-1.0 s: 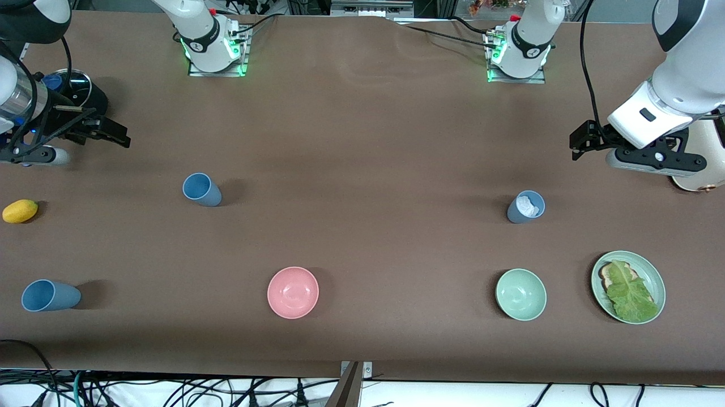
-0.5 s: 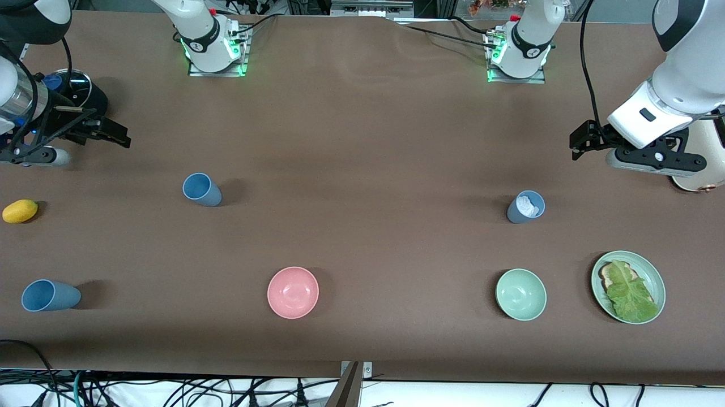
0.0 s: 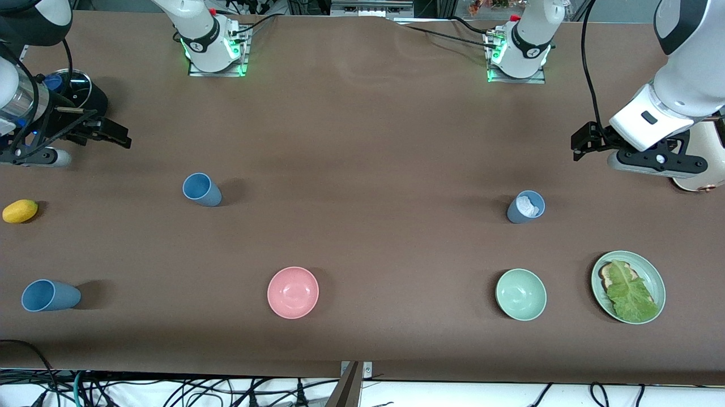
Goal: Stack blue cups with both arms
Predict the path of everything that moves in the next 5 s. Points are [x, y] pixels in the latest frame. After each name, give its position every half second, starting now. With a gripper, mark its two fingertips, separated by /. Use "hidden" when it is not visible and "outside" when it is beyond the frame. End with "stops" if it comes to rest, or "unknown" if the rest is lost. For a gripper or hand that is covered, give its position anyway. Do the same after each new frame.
blue cup: [202, 190] [202, 190] [202, 190] [202, 190] [203, 190] [203, 190] [201, 188] [220, 194] [289, 193] [369, 190] [395, 183]
blue cup with whitish interior: [526, 207] [526, 207] [526, 207] [525, 207] [523, 207] [501, 199] [436, 190] [411, 190] stops
robot's left gripper: [577, 156]/[623, 162] [567, 168]/[609, 174] [538, 200]/[573, 205] [520, 203]/[550, 208] [528, 206]/[537, 208] [526, 204]/[527, 204] [445, 189]/[447, 189] [418, 190]/[422, 190] [432, 179]/[459, 179] [516, 180]/[554, 182] [572, 181]/[615, 185]
robot's right gripper: [88, 142]/[128, 145] [88, 143]/[129, 145] [89, 143]/[129, 145] [127, 161]/[163, 163] [157, 186]/[189, 187] [167, 182]/[195, 183] [182, 184]/[187, 184] [201, 191]/[202, 191] [277, 184]/[279, 184] [355, 179]/[357, 180] [394, 164]/[395, 165]

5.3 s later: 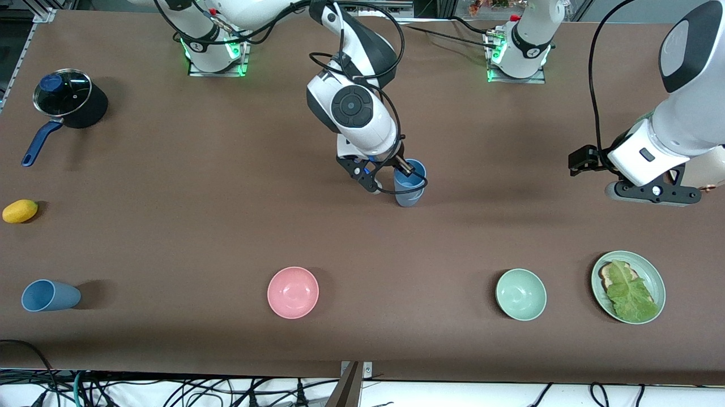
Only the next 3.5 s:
robot's left gripper: [574, 171]/[618, 175] [582, 164]/[629, 168] [581, 146]/[626, 149] stops
robot's right gripper: [400, 165]/[401, 166] [401, 165]/[403, 167] [381, 168]/[400, 187] [285, 172]/[318, 186] [219, 191]/[253, 203] [165, 185]/[200, 194] [93, 147]/[132, 152] [67, 120]/[110, 125]

